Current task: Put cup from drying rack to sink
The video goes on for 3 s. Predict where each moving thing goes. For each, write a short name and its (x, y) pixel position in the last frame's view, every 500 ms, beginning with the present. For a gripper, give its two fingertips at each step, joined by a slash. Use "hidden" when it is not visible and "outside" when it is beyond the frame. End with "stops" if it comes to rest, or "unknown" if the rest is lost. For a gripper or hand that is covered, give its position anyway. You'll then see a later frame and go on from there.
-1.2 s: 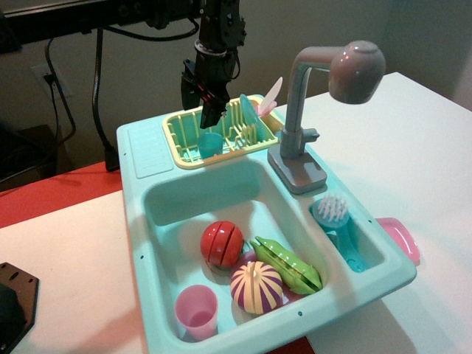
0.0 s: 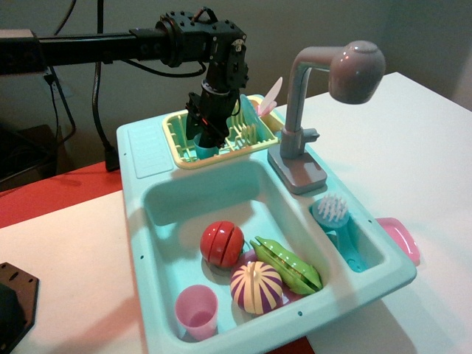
blue plastic cup: (206, 148) (204, 148) (205, 124) (210, 125) (214, 167) (216, 202) (212, 204)
black robot gripper: (190, 139)/(204, 148) (191, 143)/(202, 145) (192, 119)/(204, 119) (197, 120)/(208, 118) (202, 161)/(213, 162) (205, 194)/(214, 199) (200, 196)/(209, 201)

